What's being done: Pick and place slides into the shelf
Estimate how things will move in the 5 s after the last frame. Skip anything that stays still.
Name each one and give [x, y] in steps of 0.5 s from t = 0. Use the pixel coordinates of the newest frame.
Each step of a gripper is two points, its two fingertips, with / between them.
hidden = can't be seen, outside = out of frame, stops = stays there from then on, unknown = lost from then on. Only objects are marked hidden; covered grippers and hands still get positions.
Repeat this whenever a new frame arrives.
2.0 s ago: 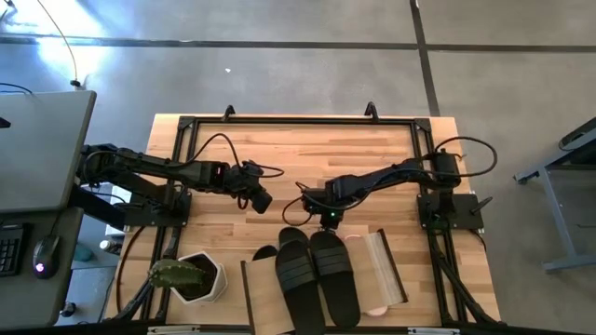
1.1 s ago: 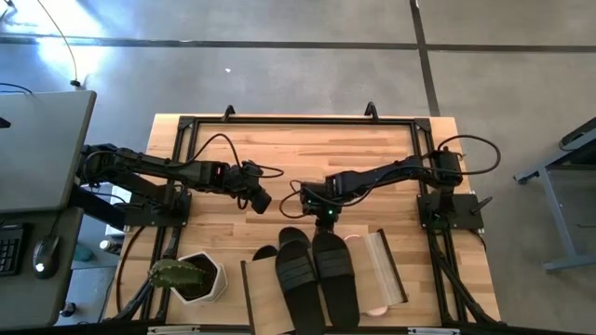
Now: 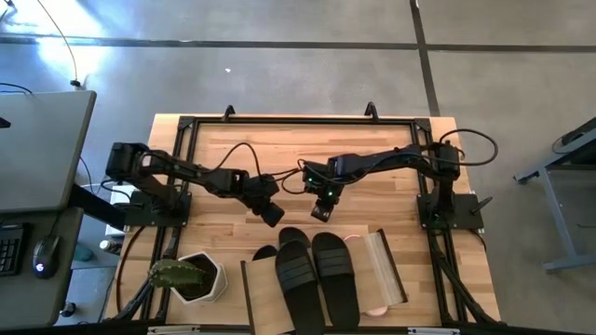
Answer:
robot's left gripper: [277, 218]/[278, 218] [282, 219]/[282, 219] [283, 220]/[283, 220] [291, 224]/[291, 224] [288, 238]/[288, 238] [292, 240]/[292, 240] [290, 239]/[290, 239] [292, 240]/[292, 240] stops
robot's right gripper: [320, 213]/[320, 213] [334, 189]/[334, 189] [351, 191]/[351, 191] [352, 192]/[352, 192] [352, 192]/[352, 192] [352, 192]/[352, 192] [352, 192]/[352, 192] [361, 181]/[361, 181] [403, 203]/[403, 203] [382, 260]/[382, 260] [378, 315]/[378, 315]

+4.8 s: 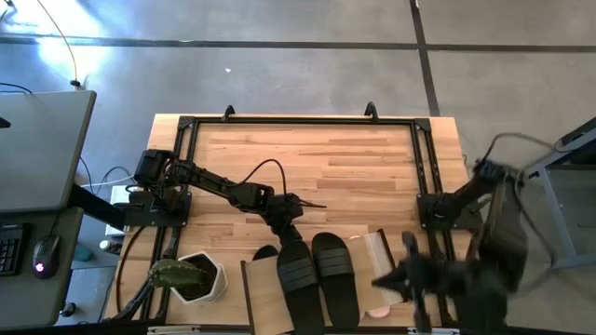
robot's left gripper: [296, 241]/[296, 241] [296, 241]/[296, 241] [296, 241]/[296, 241] [296, 241]/[296, 241] [295, 241]/[295, 241] [295, 241]/[295, 241] [295, 242]/[295, 242] [294, 245]/[294, 245] [296, 238]/[296, 238] [297, 226]/[297, 226] [284, 231]/[284, 231]
robot's right gripper: [373, 282]/[373, 282] outside outside outside [350, 333]/[350, 333] [349, 326]/[349, 326] [347, 319]/[347, 319] [346, 318]/[346, 318] [347, 319]/[347, 319] [348, 321]/[348, 321] [350, 313]/[350, 313]

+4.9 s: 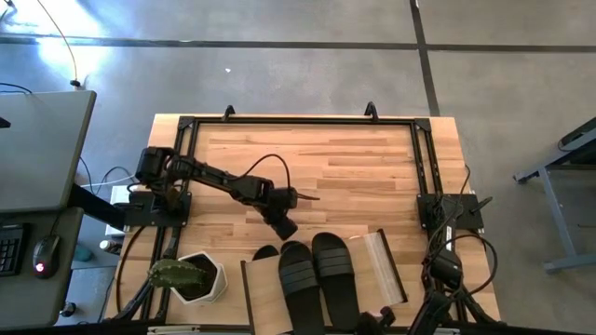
robot's right gripper: [351, 315]/[351, 315] [350, 313]/[350, 313] [368, 327]/[368, 327] [369, 317]/[369, 317] [366, 311]/[366, 311] [370, 321]/[370, 321] outside outside [382, 319]/[382, 319] [375, 314]/[375, 314] [373, 310]/[373, 310]

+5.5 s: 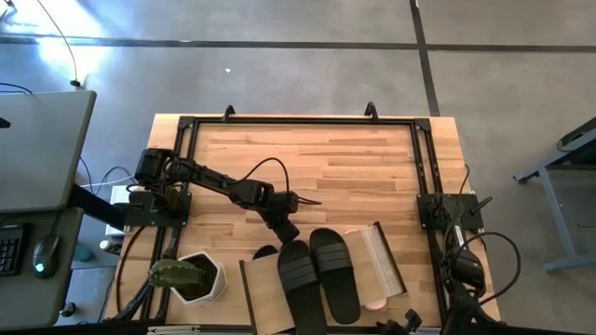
robot's left gripper: [287, 233]/[287, 233] [290, 233]/[290, 233] [289, 226]/[289, 226] [291, 217]/[291, 217] [296, 220]/[296, 220] [296, 223]/[296, 223] [299, 218]/[299, 218] [308, 204]/[308, 204] [314, 200]/[314, 200] [317, 203]/[317, 203] [319, 211]/[319, 211]
robot's right gripper: [377, 323]/[377, 323] outside outside outside outside outside [330, 303]/[330, 303] [318, 237]/[318, 237] [307, 215]/[307, 215] [300, 219]/[300, 219] [354, 202]/[354, 202]

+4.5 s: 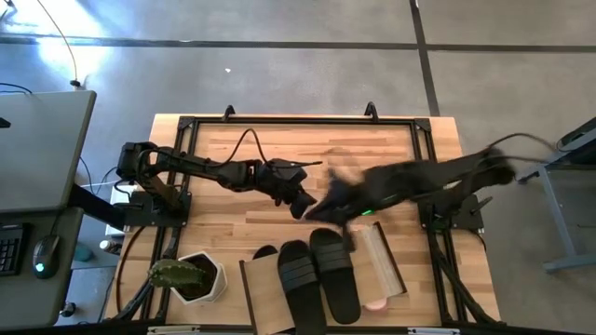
robot's left gripper: [317, 203]/[317, 203] [319, 211]/[319, 211] [316, 228]/[316, 228] [315, 232]/[315, 232] [314, 232]/[314, 232] [314, 233]/[314, 233] [313, 237]/[313, 237] [315, 232]/[315, 232] [312, 214]/[312, 214] [290, 181]/[290, 181] [273, 183]/[273, 183]
robot's right gripper: [300, 219]/[300, 219] [354, 202]/[354, 202] [356, 215]/[356, 215] [364, 257]/[364, 257] [365, 290]/[365, 290] [364, 299]/[364, 299] [364, 302]/[364, 302] [365, 301]/[365, 301] [379, 294]/[379, 294] [385, 284]/[385, 284] [359, 214]/[359, 214]

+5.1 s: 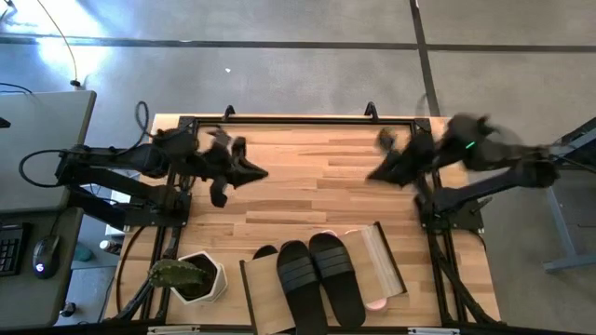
robot's left gripper: [270, 177]/[270, 177] [221, 148]/[221, 148] [201, 153]/[201, 153] [189, 153]/[189, 153] [213, 168]/[213, 168] [231, 179]/[231, 179] [237, 186]/[237, 186] stops
robot's right gripper: [366, 186]/[366, 186] [424, 153]/[424, 153] [448, 152]/[448, 152] [443, 155]/[443, 155] [411, 171]/[411, 171] [389, 178]/[389, 178] [372, 186]/[372, 186] stops

